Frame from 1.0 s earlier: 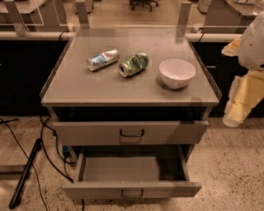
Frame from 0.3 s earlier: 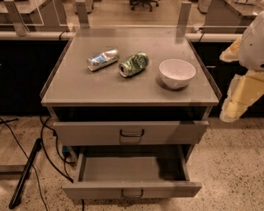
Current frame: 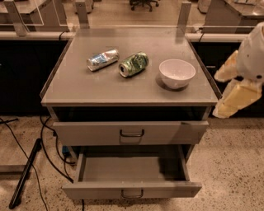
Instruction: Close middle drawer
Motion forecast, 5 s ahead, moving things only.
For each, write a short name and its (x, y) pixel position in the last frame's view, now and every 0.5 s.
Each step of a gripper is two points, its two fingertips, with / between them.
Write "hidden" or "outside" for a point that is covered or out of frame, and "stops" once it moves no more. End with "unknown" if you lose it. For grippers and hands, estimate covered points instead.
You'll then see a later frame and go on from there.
robot gripper: (217, 115)/(216, 78) (203, 124)/(204, 112) (189, 147)/(189, 143) (189, 151)/(189, 147) (187, 162)/(186, 157) (184, 173)/(183, 169) (181, 184)/(180, 181) (179, 192)/(178, 189) (179, 194)/(179, 190) (179, 199)/(178, 195) (179, 202)/(178, 197)

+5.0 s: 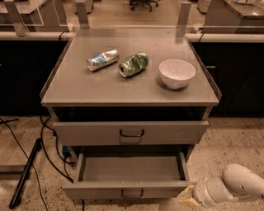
grey drawer with metal handle: (132, 173) (132, 173) (132, 173) (132, 171) (132, 169) (132, 165) (131, 161) (131, 157) (131, 153) stops
robot gripper: (179, 202)/(178, 197) (176, 200)/(175, 197) (172, 199)/(172, 195) (167, 195)/(167, 191) (165, 190)/(164, 187) (163, 185)/(163, 182) (162, 178)/(162, 175) (160, 172)/(161, 169) (159, 167)/(160, 164) (160, 169)/(160, 166) (164, 179)/(164, 176)

